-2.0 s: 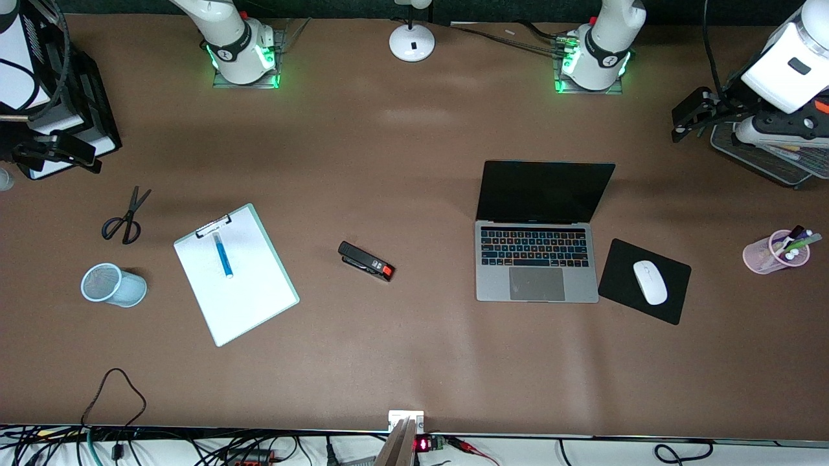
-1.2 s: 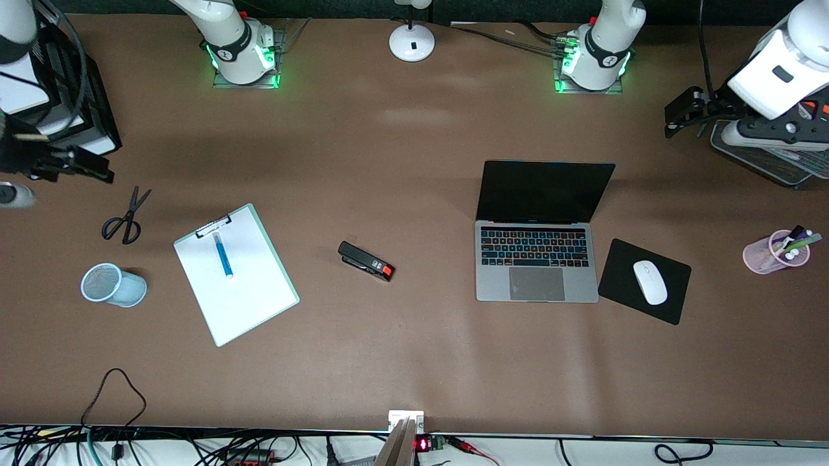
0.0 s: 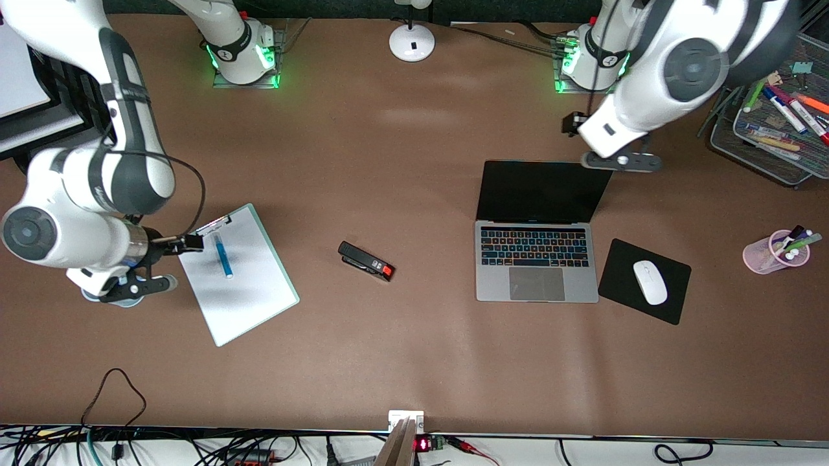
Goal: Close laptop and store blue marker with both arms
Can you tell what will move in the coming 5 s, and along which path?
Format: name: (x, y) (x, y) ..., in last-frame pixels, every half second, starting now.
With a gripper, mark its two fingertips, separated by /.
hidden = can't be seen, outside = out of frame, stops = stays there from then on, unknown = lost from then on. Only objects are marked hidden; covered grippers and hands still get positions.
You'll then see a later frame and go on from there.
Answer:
silver laptop: (540, 232) (540, 232) (540, 232) (540, 238) (540, 245) (539, 254) (539, 260) stops
robot's left gripper: (571, 133)/(614, 135) (553, 137)/(592, 137) (545, 150)/(583, 151) (538, 168)/(574, 169) (534, 194)/(571, 194) (527, 231)/(561, 230) (516, 256)/(547, 254) (512, 263)/(542, 260) (523, 267)/(554, 265) (551, 261)/(586, 259) (574, 244)/(613, 241)
robot's right gripper: (160, 255)/(199, 247) (187, 273)/(224, 263) (201, 279)/(236, 266) (201, 282)/(235, 269) (209, 279)/(237, 268) (214, 277)/(235, 268) (214, 276)/(234, 268) (215, 275)/(232, 268) (216, 274)/(232, 268) stops

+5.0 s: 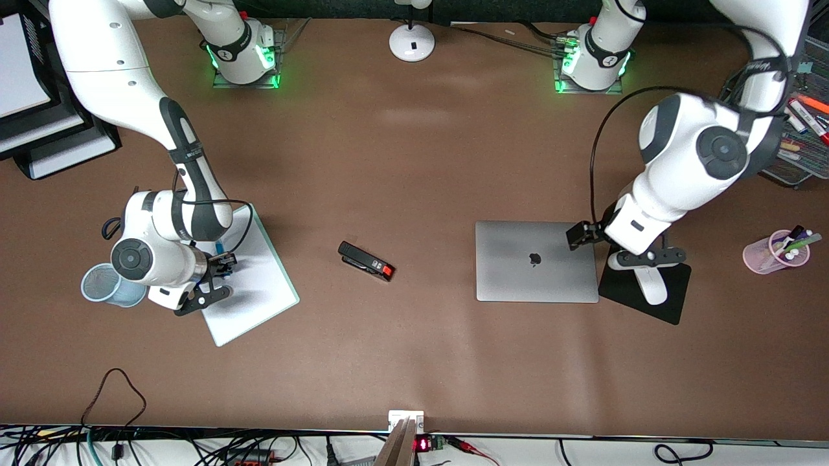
blue marker: (223, 255) (220, 255) (203, 259) (119, 266) (88, 268) (91, 268) (92, 268) (95, 270) (100, 274) (104, 276) (111, 277)
robot's left gripper: (572, 246)/(610, 243) (618, 228)/(663, 228) (671, 194)/(724, 196) (686, 169)/(744, 170) (690, 157)/(750, 157) (693, 144)/(753, 145) (690, 139)/(749, 140) stops
robot's right gripper: (221, 272)/(229, 269) (221, 273)/(227, 271) (205, 285)/(211, 283) (158, 282)/(166, 278) (112, 270)/(117, 263) (91, 265)/(95, 258) (91, 266)/(94, 258) (94, 270)/(97, 263) (103, 274)/(105, 267) (105, 274)/(108, 267) (114, 276)/(117, 269)

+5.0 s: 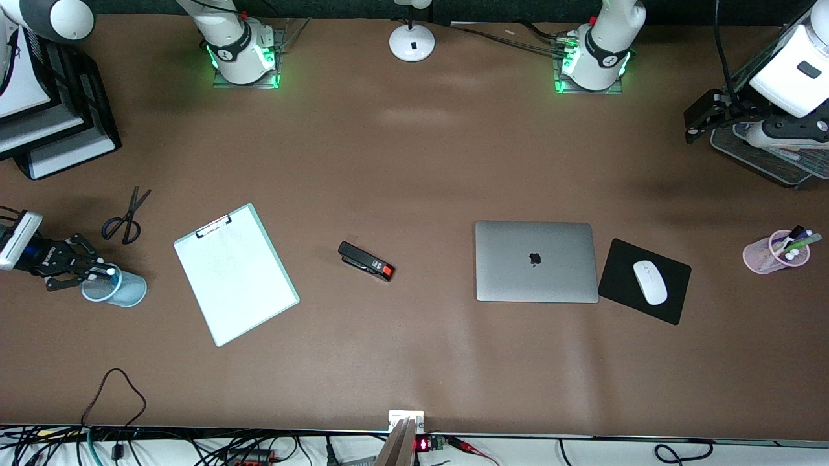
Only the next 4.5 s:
robot's left gripper: (688, 139)/(747, 141) (688, 139)/(747, 141) (688, 139)/(747, 141) (688, 139)/(747, 141) (688, 139)/(746, 141) (687, 139)/(746, 141) (685, 140)/(743, 141) (684, 140)/(742, 142) (681, 140)/(739, 142) (671, 137)/(726, 142)
robot's right gripper: (114, 276)/(117, 269) (106, 281)/(115, 263) (82, 282)/(98, 244) (77, 277)/(90, 232) (118, 274)/(133, 230) (141, 267)/(167, 228) (143, 233)/(180, 212) (103, 200)/(152, 195) (36, 175)/(91, 176) (39, 157)/(92, 159)

